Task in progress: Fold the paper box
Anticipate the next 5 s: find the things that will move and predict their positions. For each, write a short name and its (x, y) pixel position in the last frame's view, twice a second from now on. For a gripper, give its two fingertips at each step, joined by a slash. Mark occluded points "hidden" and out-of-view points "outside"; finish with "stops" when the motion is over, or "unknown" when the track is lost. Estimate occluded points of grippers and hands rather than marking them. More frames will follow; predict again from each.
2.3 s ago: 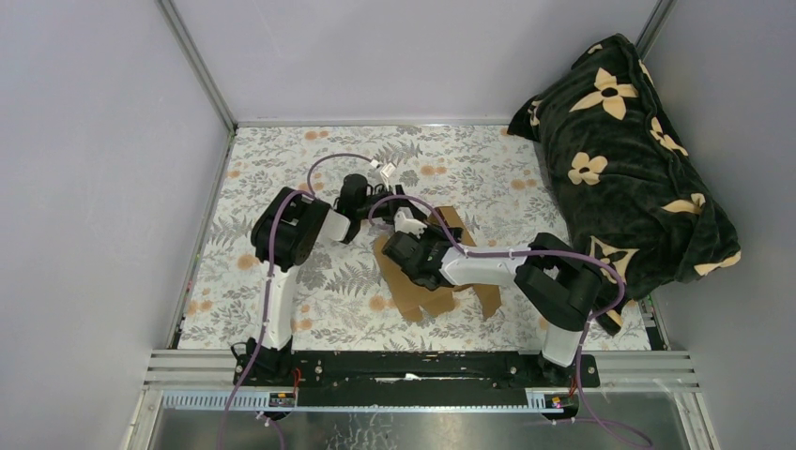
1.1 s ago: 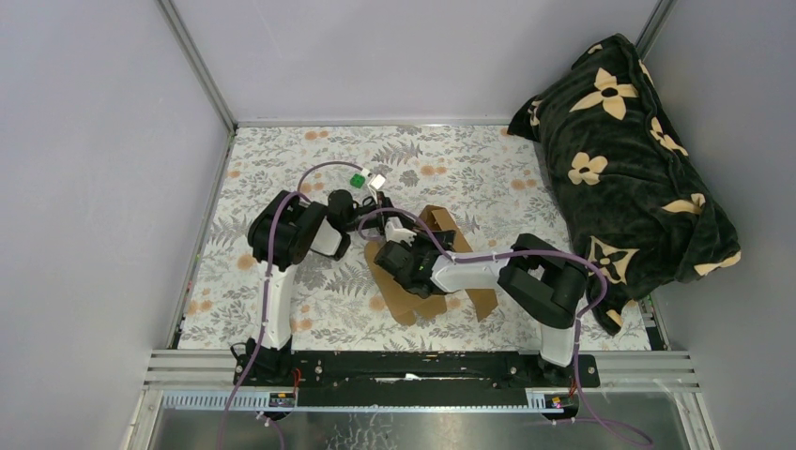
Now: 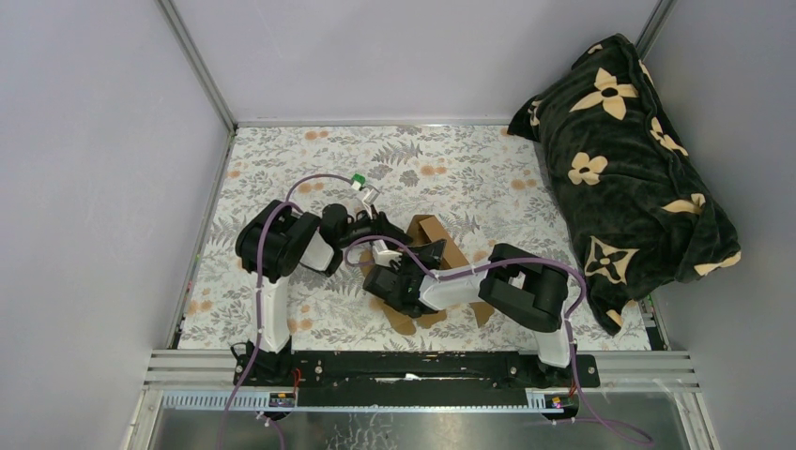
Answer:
robot's left gripper: (403, 228)/(412, 234) (409, 228)/(416, 233) (414, 228)/(421, 234) (404, 224)/(416, 230) (405, 223)/(417, 229) (410, 224)/(421, 230) (416, 225)/(425, 230) stops

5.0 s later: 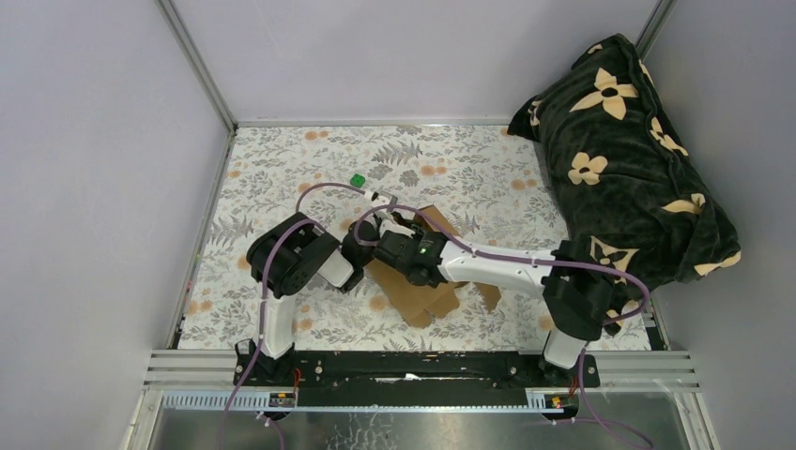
brown cardboard box: (432, 267) (448, 266) (448, 272) (439, 282) (422, 287) (447, 275) (434, 266) (423, 259) (423, 259) (423, 259) (416, 256)
robot's left gripper: (417, 220)/(419, 221) (424, 231)/(425, 232) (416, 240)/(418, 241) (398, 256)/(400, 257) (384, 254)/(388, 258) (398, 240)/(402, 244) (377, 243)/(381, 246) stops
robot's right gripper: (442, 252)/(448, 241) (463, 199)/(480, 194) (473, 210)/(489, 207) (479, 221)/(494, 218) (474, 246)/(489, 243) (473, 259)/(488, 257) (493, 241)/(508, 244) (494, 269)/(504, 273) (496, 289)/(502, 292) (483, 281)/(489, 285) (467, 266)/(473, 269)

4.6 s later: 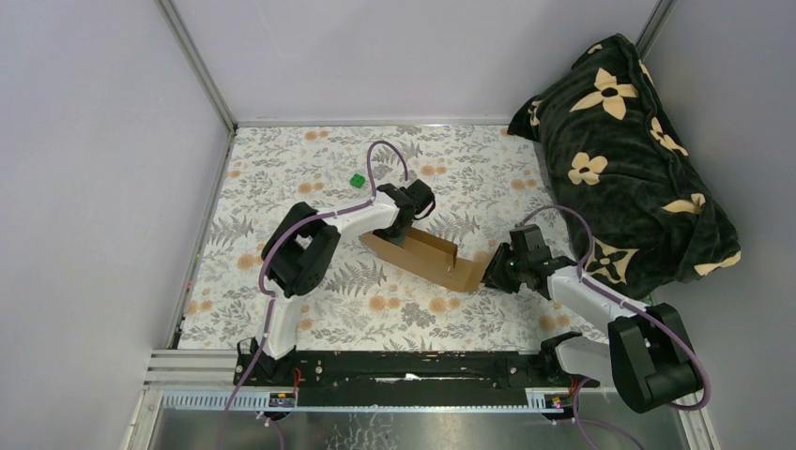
robot's left gripper: (378, 248)/(383, 250) (380, 249)/(384, 251) (380, 249)/(384, 251) (380, 249)/(384, 251) (380, 249)/(384, 251) (381, 250)/(385, 252) (382, 250)/(386, 253) (385, 252)/(390, 255) (395, 260)/(404, 263) (400, 260)/(409, 262) (403, 241)/(413, 242)
robot's right gripper: (479, 279)/(485, 283) (463, 262)/(470, 265) (456, 259)/(464, 263) (449, 255)/(459, 260) (440, 258)/(451, 261) (443, 270)/(456, 272) (448, 269)/(451, 269) (455, 265)/(456, 265) (463, 270)/(464, 270) stops

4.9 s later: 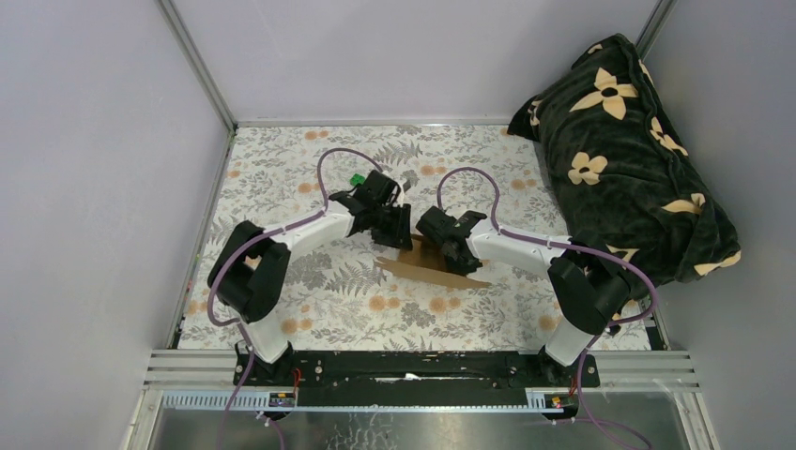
robot's left gripper: (401, 245)/(412, 246) (407, 230)/(417, 231) (389, 212)/(401, 212) (366, 247)/(378, 246) (367, 261)/(379, 260) (378, 275)/(389, 274) (382, 271)/(392, 268) (374, 269)/(374, 269) (382, 271)/(382, 271) (387, 269)/(387, 269) (392, 274)/(392, 274)
robot's right gripper: (464, 271)/(465, 271) (460, 273)/(461, 273) (464, 272)/(465, 272) (483, 266)/(484, 265) stops

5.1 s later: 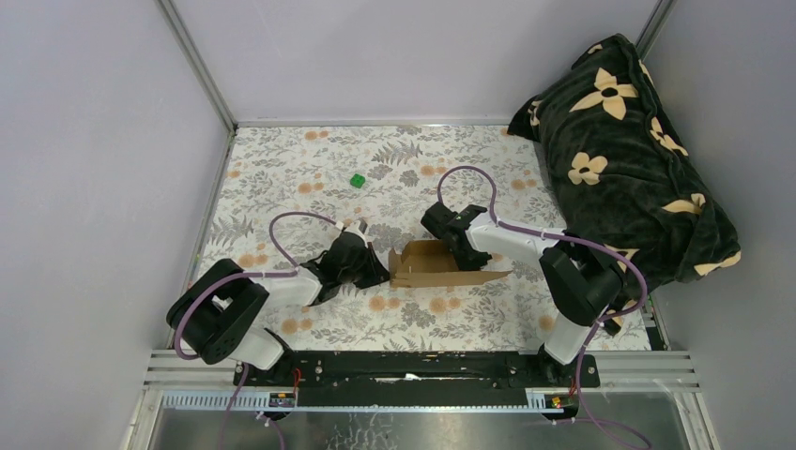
robot's left gripper: (392, 275)/(392, 275) (398, 273)/(400, 272) (400, 270)/(404, 269) (403, 267)/(407, 266) (408, 266)/(414, 264) (411, 270)/(423, 267) (407, 274)/(421, 273) (411, 271)/(413, 271) (411, 271)/(412, 271) (400, 276)/(412, 279) (405, 274)/(405, 274)

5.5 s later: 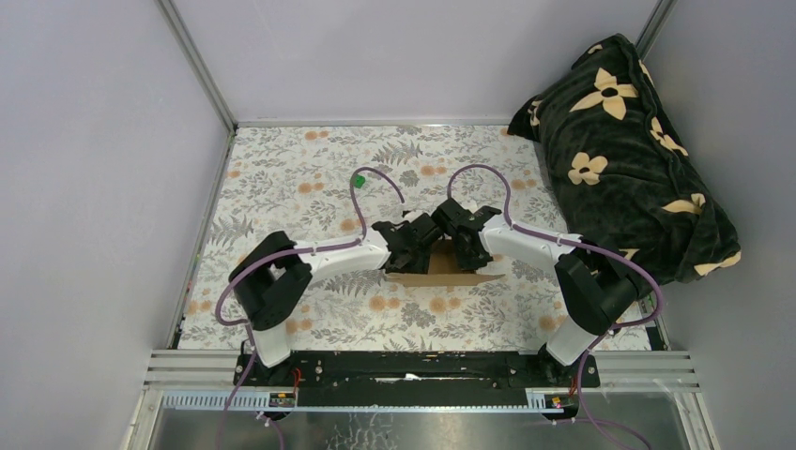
brown cardboard box: (440, 264) (439, 263) (438, 262) (437, 261) (436, 261) (435, 261) (434, 261) (434, 261) (434, 259) (435, 252) (435, 245)
robot's left gripper: (402, 272)/(419, 274) (409, 250)/(428, 252) (401, 257)/(428, 260) (399, 249)/(429, 250) (391, 238)/(422, 238) (366, 228)/(399, 225) (360, 281)/(390, 280) (378, 322)/(407, 323) (381, 303)/(410, 297) (380, 284)/(407, 275) (384, 258)/(411, 248)
robot's right gripper: (473, 268)/(474, 267) (472, 274)/(482, 271) (467, 273)/(478, 270) (465, 271)/(476, 268) (463, 271)/(479, 267) (465, 242)/(485, 239) (482, 228)/(501, 228) (478, 240)/(497, 240) (481, 253)/(499, 253) (484, 263)/(502, 263) (463, 280)/(481, 278)

